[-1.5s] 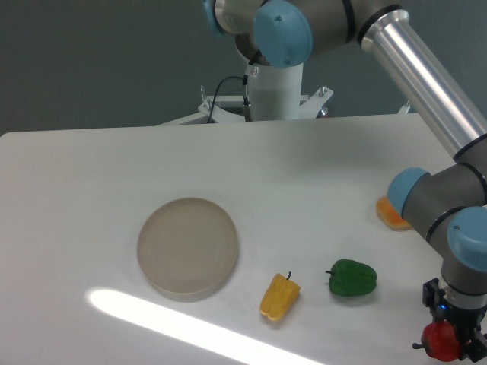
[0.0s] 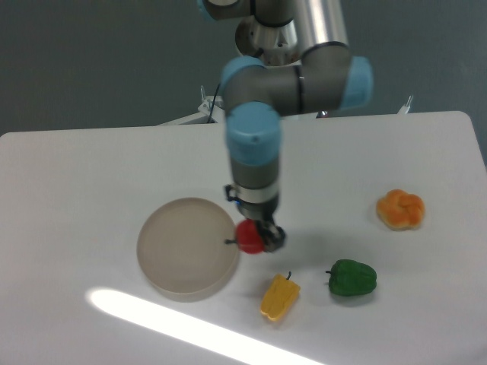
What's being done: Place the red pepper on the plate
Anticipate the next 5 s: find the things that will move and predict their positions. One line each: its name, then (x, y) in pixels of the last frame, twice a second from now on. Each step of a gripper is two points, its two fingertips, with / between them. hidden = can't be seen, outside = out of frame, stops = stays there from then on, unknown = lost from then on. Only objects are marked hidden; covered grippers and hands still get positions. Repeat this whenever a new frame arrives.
red pepper: (253, 236) (187, 230) (180, 244) (181, 248) stops
gripper: (268, 245)/(255, 226) (199, 237)/(185, 222) (190, 253)/(179, 236) (192, 256)/(181, 239) (193, 257)/(182, 240) (194, 256)/(182, 239) (194, 255)/(183, 239) (195, 255)/(183, 238) (196, 257)/(181, 234) (199, 260)/(178, 230) (251, 277)/(221, 249)

